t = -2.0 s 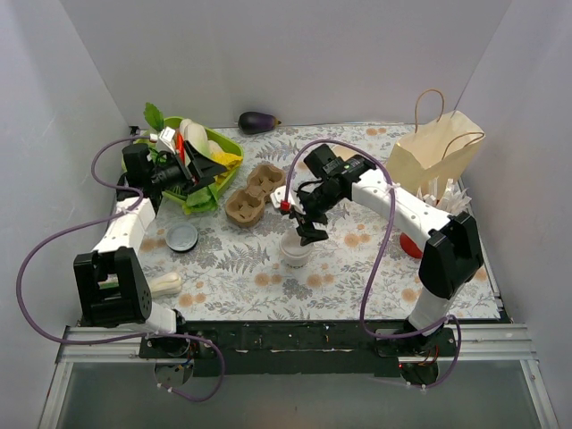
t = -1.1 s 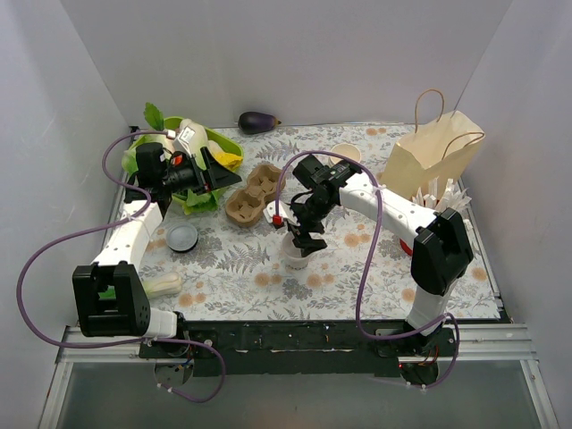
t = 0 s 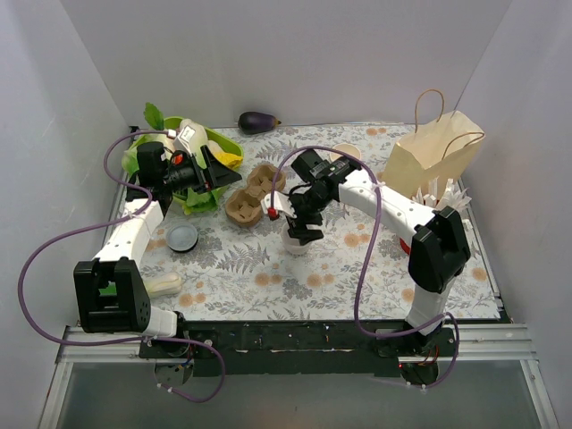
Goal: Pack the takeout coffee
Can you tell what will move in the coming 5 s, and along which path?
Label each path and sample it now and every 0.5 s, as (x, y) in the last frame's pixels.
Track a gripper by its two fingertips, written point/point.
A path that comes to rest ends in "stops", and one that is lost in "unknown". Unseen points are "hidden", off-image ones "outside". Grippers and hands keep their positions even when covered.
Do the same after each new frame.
white lidded coffee cup: (297, 237) (301, 204) (308, 184) stops
robot's left gripper: (228, 182)/(241, 176) (228, 182)/(241, 176) (226, 174)/(240, 171) (232, 167)/(250, 172) (236, 166)/(254, 176) (241, 180)/(258, 190) (252, 185)/(264, 192) (255, 187)/(264, 193) (255, 187)/(264, 192) (256, 187)/(263, 191) (256, 180)/(263, 185)
robot's right gripper: (301, 242)/(293, 220) (301, 192)/(301, 171) (305, 187)/(310, 166) (301, 179)/(310, 158) (323, 190)/(337, 168) (323, 218)/(337, 199) stops

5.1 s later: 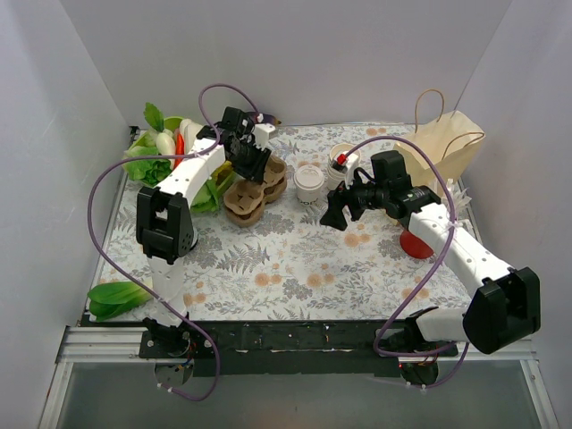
brown cardboard cup carrier: (256, 185) (238, 205) (211, 255) (204, 272) (203, 277) stops
red cup of straws: (423, 234) (423, 234) (423, 234) (423, 234) (423, 234) (423, 234) (424, 234) (434, 231) stops
robot's left gripper: (256, 178)/(263, 182) (248, 182)/(254, 188) (214, 246)/(220, 253) (200, 261)/(209, 265) (215, 218)/(240, 231) (239, 197)/(260, 212) (241, 195)/(262, 210) (246, 195)/(266, 210) (253, 190)/(271, 205) (257, 188)/(274, 202) (257, 188)/(275, 202)
robot's right gripper: (321, 220)/(334, 202) (322, 222)/(336, 204) (323, 220)/(336, 202) (322, 217)/(336, 199) (338, 174)/(355, 155) (372, 222)/(374, 216) (402, 239)/(403, 238) (425, 242)/(426, 240) (374, 214)/(380, 199) (377, 161)/(395, 144) (400, 164)/(418, 153)

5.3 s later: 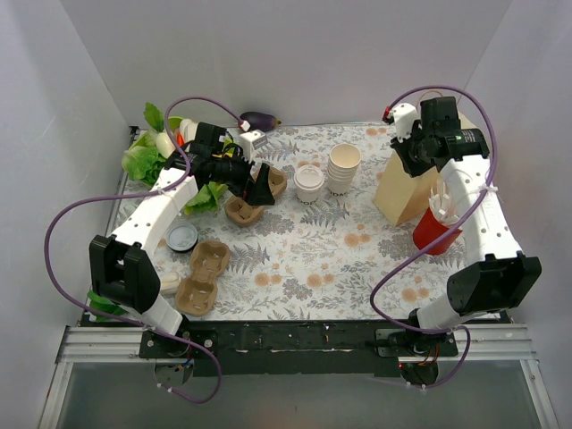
paper bag with handles: (425, 167) (401, 182) (379, 196) (362, 205) (363, 203) (362, 204) (329, 233) (314, 245) stops
robot's left gripper: (257, 188)/(275, 202) (259, 188)/(276, 201) (259, 189)/(277, 202) (258, 189)/(276, 202) (261, 187)/(277, 202) (261, 187)/(277, 202) (260, 188)/(277, 203) (235, 195)/(256, 212) (199, 239)/(222, 252) (213, 238)/(233, 247) (201, 263)/(218, 271)
robot's right gripper: (407, 169)/(409, 168) (387, 189)/(387, 189) (360, 197)/(360, 197) (343, 169)/(346, 163) (401, 120)/(406, 117) (402, 161)/(404, 159) (381, 200)/(382, 196) (377, 194)/(379, 191) (380, 169)/(385, 165) (380, 171)/(385, 168) (380, 174)/(386, 171)

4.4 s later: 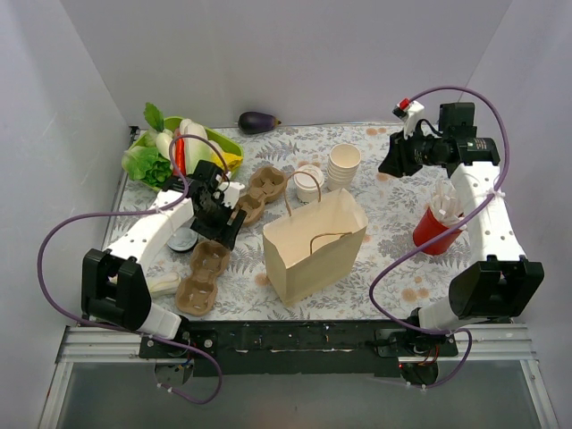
brown cardboard cup carrier: (203, 277) (203, 277) (203, 277) (203, 277) (203, 277) (204, 278) (214, 247) (231, 192) (249, 137) (293, 122) (305, 150)
robot's left gripper: (213, 239)/(233, 248) (202, 263)/(220, 271) (200, 264)/(215, 271) (200, 269)/(212, 275) (200, 270)/(211, 276) (202, 270)/(212, 275) (205, 265)/(213, 269) (218, 224)/(226, 228) (222, 123)/(232, 129) (283, 113)/(289, 122) (325, 155)/(328, 166)
robot's right gripper: (380, 168)/(385, 165) (380, 174)/(386, 171) (380, 175)/(386, 171) (380, 175)/(385, 172) (379, 177)/(385, 173) (379, 178)/(385, 175) (381, 166)/(387, 162) (381, 150)/(386, 147) (380, 148)/(387, 144) (388, 149)/(395, 145) (381, 147)/(388, 143)

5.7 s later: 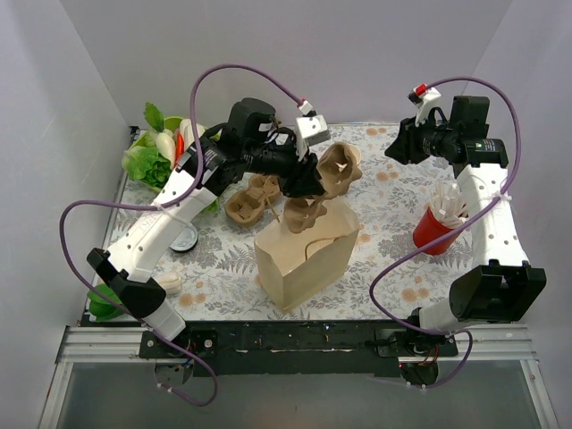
brown cardboard cup carrier: (321, 187) (324, 193) (314, 210) (302, 220) (299, 223) (296, 231) (296, 239) (293, 252) (288, 261) (284, 266) (282, 268)
paper bag with handles: (306, 253) (306, 253) (304, 253) (302, 251) (301, 250) (298, 251) (297, 253) (296, 257) (289, 264) (284, 266) (282, 266)
robot's left gripper: (322, 181)/(325, 190) (326, 181)/(330, 191) (315, 203)/(319, 212) (302, 214)/(307, 222) (299, 215)/(304, 223) (294, 227)/(299, 234) (301, 231)/(306, 239) (297, 241)/(302, 249) (292, 252)/(296, 260) (288, 258)/(291, 267) (286, 262)/(290, 271)
robot's right gripper: (386, 151)/(393, 148) (385, 155)/(391, 152) (385, 162)/(391, 159) (385, 167)/(391, 163) (383, 175)/(389, 172) (382, 176)/(388, 172) (380, 183)/(387, 180) (379, 198)/(385, 194) stops

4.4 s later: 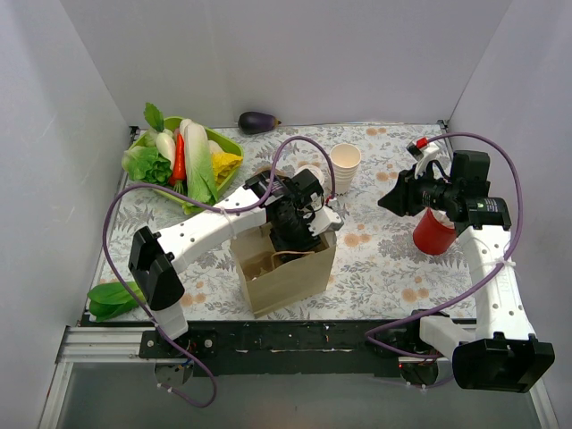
brown cardboard cup carrier: (284, 265) (283, 268) hidden hidden hidden hidden (284, 266) (305, 253) (311, 248) hidden hidden
paper bag with handles: (284, 265) (282, 266) (282, 265) (282, 262) (282, 260) (282, 260) (283, 256) (308, 255) (318, 254) (335, 253) (348, 245)
robot's left gripper: (288, 258)/(291, 266) (286, 262)/(290, 270) (284, 258)/(292, 275) (290, 246)/(299, 269) (288, 177)/(304, 212) (231, 197)/(253, 227) (261, 222)/(269, 234) (304, 217)/(304, 219) (311, 243)/(311, 244) (327, 218)/(328, 219) (322, 192)/(340, 213)
robot's right gripper: (379, 200)/(385, 197) (379, 201)/(385, 197) (379, 201)/(385, 197) (379, 201)/(385, 197) (379, 199)/(385, 195) (364, 189)/(370, 183) (337, 192)/(340, 184) (352, 182)/(359, 174) (361, 194)/(369, 186) (386, 164)/(396, 157) (397, 163)/(408, 158)

